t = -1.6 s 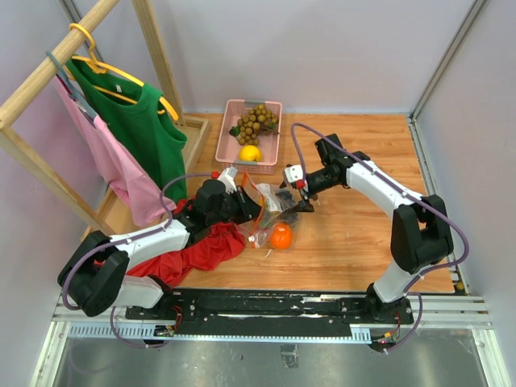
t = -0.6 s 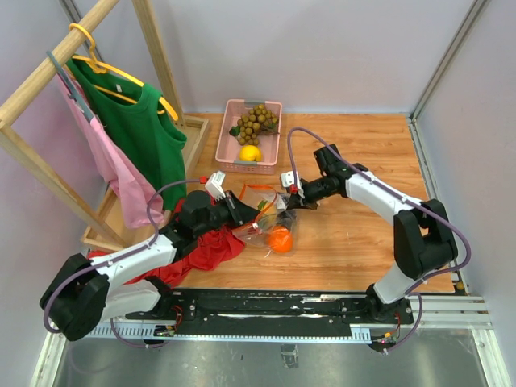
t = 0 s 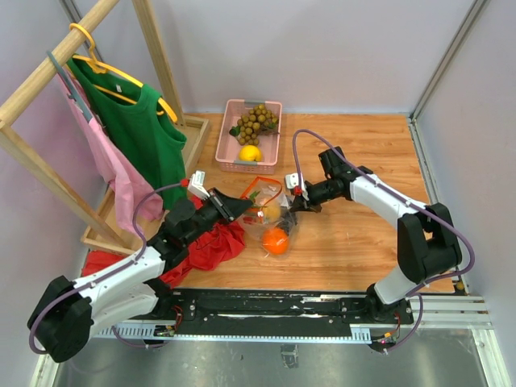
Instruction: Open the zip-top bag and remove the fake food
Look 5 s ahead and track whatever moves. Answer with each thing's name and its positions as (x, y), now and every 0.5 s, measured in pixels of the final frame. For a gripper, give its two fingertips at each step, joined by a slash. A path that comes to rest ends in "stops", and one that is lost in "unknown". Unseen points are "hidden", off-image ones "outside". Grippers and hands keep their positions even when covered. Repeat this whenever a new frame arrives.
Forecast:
clear zip-top bag: (268, 215) (266, 214) (264, 213) (271, 212) (281, 210) (282, 217) (280, 223) (281, 228) (285, 234) (290, 239) (293, 230)
fake orange: (275, 240) (269, 240) (263, 240) (273, 238) (289, 235) (296, 238) (296, 241) (297, 244) (301, 244) (303, 244) (304, 232)
red cherry tomato bunch with leaves: (253, 209) (251, 196) (250, 185) (251, 190) (253, 197) (260, 217) (269, 237) (270, 240) (273, 245) (278, 251) (283, 244)
yellow-orange fake peach: (271, 212) (270, 212) (270, 212) (276, 210) (284, 207) (286, 212) (285, 217) (284, 219) (282, 221) (281, 227) (280, 222)
dark fake grapes: (287, 221) (286, 223) (284, 225) (292, 221) (303, 215) (305, 217) (305, 223) (305, 226) (304, 226) (302, 223) (285, 207)
robot's left gripper: (251, 200)/(251, 200) (243, 190)/(243, 190) (247, 180)/(247, 180) (250, 182)/(250, 182) (250, 190)/(250, 190) (254, 208)/(257, 207) (244, 212)/(255, 209) (258, 219)/(268, 217) (258, 233)/(275, 230) (264, 240)/(278, 249) (276, 234)/(287, 252)
robot's right gripper: (290, 210)/(290, 209) (289, 214)/(288, 213) (286, 213)/(286, 212) (290, 206)/(290, 205) (301, 202)/(300, 201) (299, 207)/(299, 206) (297, 214)/(297, 213) (296, 221)/(295, 220) (294, 221)/(294, 220) (291, 221)/(290, 220) (286, 214)/(284, 209)

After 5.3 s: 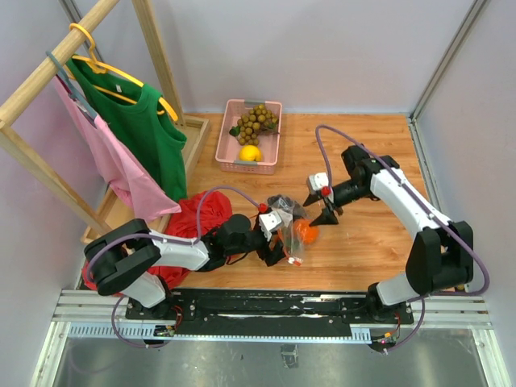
clear zip-top bag: (292, 228) (293, 225) (293, 224) (292, 221) (288, 220) (288, 219) (285, 218) stops
fake orange: (305, 231) (308, 227) (309, 227) (309, 220) (309, 215) stops
red cherry tomato bunch with leaves: (286, 241) (290, 238) (289, 240) (281, 237) (276, 236) (271, 229) (263, 208) (259, 187) (257, 168) (258, 153) (258, 150)
robot's left gripper: (280, 232)/(291, 252) (286, 229)/(296, 246) (288, 242)/(288, 242) (279, 234)/(279, 235) (276, 233)/(276, 233) (272, 226)/(273, 226) (264, 201)/(264, 201) (258, 180)/(258, 180) (254, 161)/(254, 161) (256, 147)/(256, 147) (256, 142)/(257, 142)
robot's right gripper: (309, 226)/(303, 207) (302, 238)/(298, 225) (299, 231)/(298, 230) (307, 230)/(307, 229) (309, 228)/(309, 227) (308, 227)/(308, 226) (308, 224)/(307, 219) (309, 223)/(307, 214) (312, 222)/(311, 212) (316, 218)/(316, 208) (318, 216)/(318, 206)

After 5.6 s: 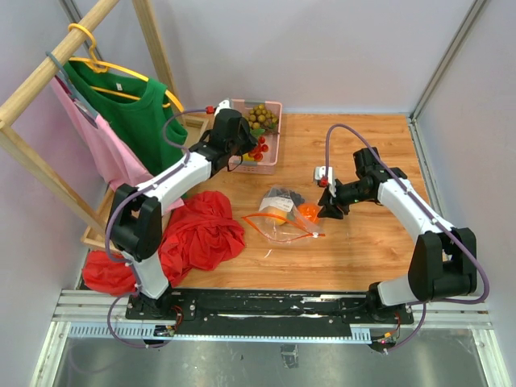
fake orange: (308, 213) (308, 213) (308, 213) (308, 213) (308, 213) (308, 213) (308, 213) (307, 213) (304, 215) (301, 219) (300, 219)
robot's left gripper: (255, 140)/(255, 140) (249, 138)/(268, 130) (251, 137)/(273, 130) (249, 152)/(269, 148) (243, 169)/(257, 164) (249, 179)/(263, 180) (268, 214)/(272, 216) (273, 224)/(277, 226) (268, 214)/(274, 215) (256, 211)/(257, 211) (253, 209)/(256, 209)
robot's right gripper: (318, 215)/(319, 205) (318, 215)/(319, 205) (320, 214)/(320, 203) (317, 215)/(318, 204) (317, 211)/(316, 199) (315, 206)/(314, 195) (308, 194)/(310, 186) (292, 192)/(295, 189) (282, 201)/(285, 198) (284, 206)/(288, 203) (284, 203)/(287, 198)

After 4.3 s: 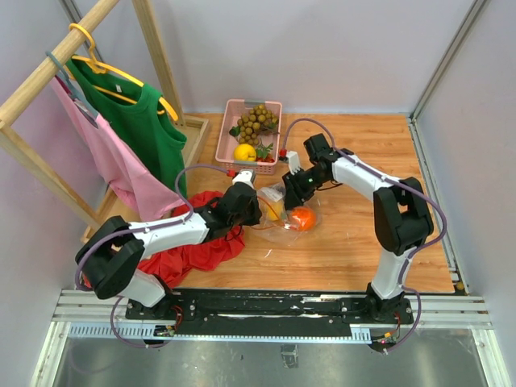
fake orange: (302, 219) (300, 219) (300, 219) (300, 219) (300, 219) (294, 221) (292, 222) (292, 222) (292, 226) stops
dark fake grapes: (289, 196) (289, 196) (289, 196) (289, 196) (289, 197) (291, 198) (291, 198) (292, 199) (292, 205) stops
robot's left gripper: (259, 212)/(261, 213) (252, 210)/(255, 210) (259, 213)/(262, 213) (272, 217)/(274, 217) (267, 215)/(274, 211) (259, 209)/(272, 200) (259, 207)/(273, 198) (262, 204)/(268, 200) (267, 204)/(275, 199) (270, 203)/(275, 201) (269, 215)/(279, 210)
robot's right gripper: (285, 208)/(288, 205) (284, 203)/(288, 199) (285, 204)/(289, 199) (284, 203)/(288, 198) (284, 203)/(288, 199) (284, 204)/(288, 200) (287, 175)/(291, 171) (284, 183)/(287, 181) (284, 194)/(287, 193) stops

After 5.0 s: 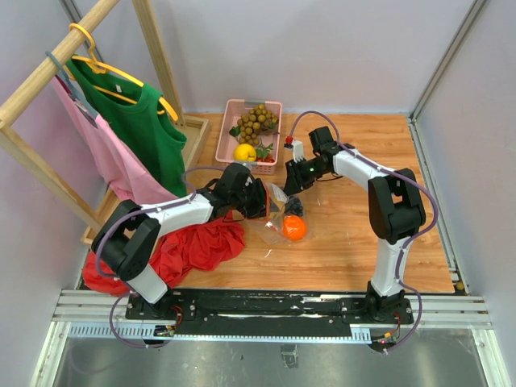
clear zip-top bag: (278, 214) (277, 215) (272, 215) (271, 215) (271, 216) (266, 221) (265, 221) (265, 222) (266, 223) (264, 227) (263, 227)
fake orange: (294, 227) (291, 228) (280, 231) (277, 231) (277, 232) (270, 240) (271, 240) (271, 240) (272, 243) (270, 248) (270, 248)
yellow-orange fake peach: (274, 210) (272, 210) (268, 210) (267, 210) (267, 211) (265, 215) (265, 217) (265, 217) (268, 220) (264, 225) (263, 226)
dark fake grapes: (293, 207) (292, 208) (289, 210) (289, 206) (289, 208) (285, 218) (286, 218) (286, 218) (286, 220) (284, 225) (283, 224)
robot's left gripper: (269, 214)/(279, 209) (265, 218)/(280, 211) (260, 212)/(279, 207) (257, 212)/(275, 212) (257, 210)/(277, 211) (256, 210)/(276, 211) (255, 210)/(276, 211) (254, 214)/(274, 215) (255, 217)/(272, 218) stops
robot's right gripper: (283, 195)/(286, 193) (281, 198)/(284, 196) (280, 204)/(283, 202) (282, 174)/(285, 171) (275, 192)/(278, 190) (273, 205)/(276, 202) (278, 194)/(283, 189) (281, 197)/(284, 194) (274, 201)/(277, 198) (269, 207)/(272, 204) (273, 201)/(277, 196)

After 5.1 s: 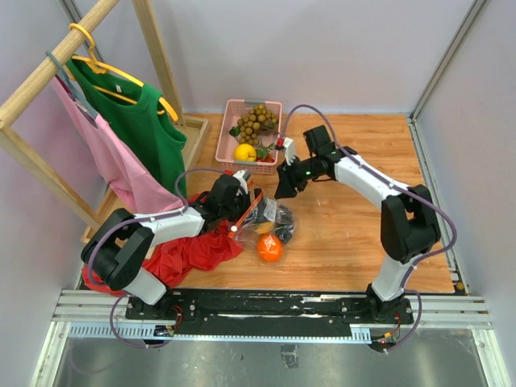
fake orange: (270, 248) (270, 250) (270, 252) (272, 254) (274, 255) (274, 255) (276, 256) (276, 256) (281, 240) stops
yellow-orange fake peach: (263, 226) (261, 227) (263, 228) (261, 232) (260, 234) (260, 235) (256, 233) (251, 229) (251, 221) (240, 221) (235, 217)
dark fake grapes: (283, 224) (283, 230) (284, 231) (285, 231) (286, 231) (287, 231) (286, 231) (286, 230) (284, 213) stops
robot's left gripper: (256, 219)/(274, 217) (256, 221)/(272, 219) (258, 222)/(274, 219) (257, 227)/(273, 225) (255, 229)/(273, 228) (255, 229)/(271, 228) (252, 230)/(267, 227) (244, 225)/(258, 217) (247, 216)/(258, 207) (234, 219)/(247, 209) (223, 205)/(237, 194)
robot's right gripper: (276, 196)/(280, 189) (288, 222)/(285, 200) (282, 221)/(279, 208) (282, 215)/(282, 214) (282, 214)/(282, 214) (283, 214)/(283, 213) (288, 211)/(288, 210) (286, 212)/(286, 211) (282, 191)/(281, 190) (282, 190)/(281, 189) (285, 203)/(284, 197)

